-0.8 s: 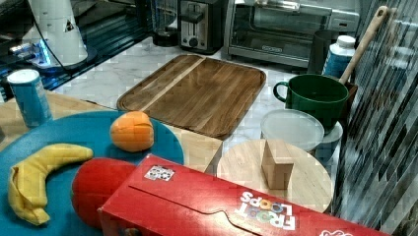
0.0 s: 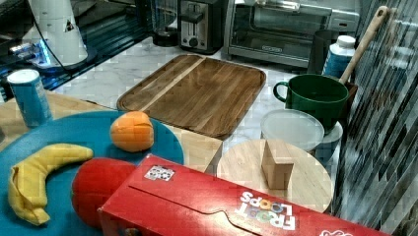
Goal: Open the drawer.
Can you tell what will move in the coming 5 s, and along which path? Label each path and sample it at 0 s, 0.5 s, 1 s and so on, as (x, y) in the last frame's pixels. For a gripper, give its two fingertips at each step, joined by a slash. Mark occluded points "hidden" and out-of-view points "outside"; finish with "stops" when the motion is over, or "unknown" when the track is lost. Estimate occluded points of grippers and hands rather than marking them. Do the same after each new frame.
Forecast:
black robot gripper: outside outside outside (147, 72)/(176, 62) (145, 85)/(174, 75) (143, 100)/(171, 91) (140, 116)/(168, 108) (137, 122)/(165, 114) (134, 123)/(162, 115) (142, 118)/(170, 107) (150, 116)/(176, 103)

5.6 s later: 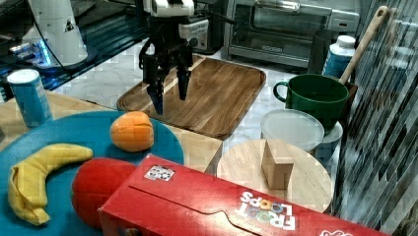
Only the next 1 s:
black robot gripper: (160, 113)/(183, 99) (174, 101)/(194, 88) (188, 88)/(205, 77)

